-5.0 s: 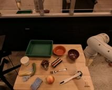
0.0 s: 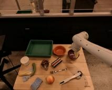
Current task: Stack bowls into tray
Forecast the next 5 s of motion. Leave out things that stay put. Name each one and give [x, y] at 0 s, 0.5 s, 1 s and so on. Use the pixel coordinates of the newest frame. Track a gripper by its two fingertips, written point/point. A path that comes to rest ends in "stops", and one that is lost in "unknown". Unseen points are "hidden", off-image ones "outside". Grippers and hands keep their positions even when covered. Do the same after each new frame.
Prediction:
robot's right gripper: [76, 58]/[69, 49] [74, 58]/[67, 49] [73, 58]/[66, 49] [76, 56]/[69, 47] [78, 57]/[71, 48] [79, 60]/[72, 51] [80, 62]/[73, 52] [79, 63]/[72, 54] [79, 64]/[72, 54] [79, 64]/[73, 55] [80, 64]/[73, 55]

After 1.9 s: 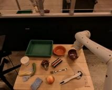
dark purple bowl: [73, 54] [73, 54] [73, 54] [73, 54] [73, 54] [73, 54] [73, 54] [72, 54] [72, 53] [71, 52] [70, 51]
robot's right gripper: [78, 56]/[71, 48] [79, 59]/[72, 50] [80, 61]/[73, 52] [79, 63]/[72, 54] [79, 64]/[72, 54] [79, 64]/[72, 55] [80, 65]/[73, 56] [80, 64]/[73, 55] [79, 63]/[72, 55] [78, 62]/[73, 57] [76, 61]/[75, 60]

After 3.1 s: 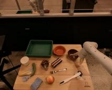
dark purple bowl: [73, 54] [72, 54] [71, 53] [71, 52] [70, 51] [69, 50] [68, 50] [67, 49] [66, 48] [66, 47] [65, 46]
robot's right gripper: [80, 64]/[73, 55] [80, 64]/[73, 55] [80, 64]/[73, 55] [77, 62]/[74, 57] [76, 60]/[76, 60] [77, 59]/[77, 59] [78, 57]/[78, 56] [76, 56]/[76, 55] [74, 54]/[74, 54] [71, 53]/[71, 52] [68, 52]/[67, 51]

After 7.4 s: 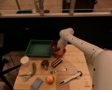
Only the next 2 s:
dark purple bowl: [56, 46] [58, 46] [58, 46] stops
robot's right gripper: [59, 51]/[58, 50] [61, 51]/[60, 51] [61, 52]/[61, 51] stops

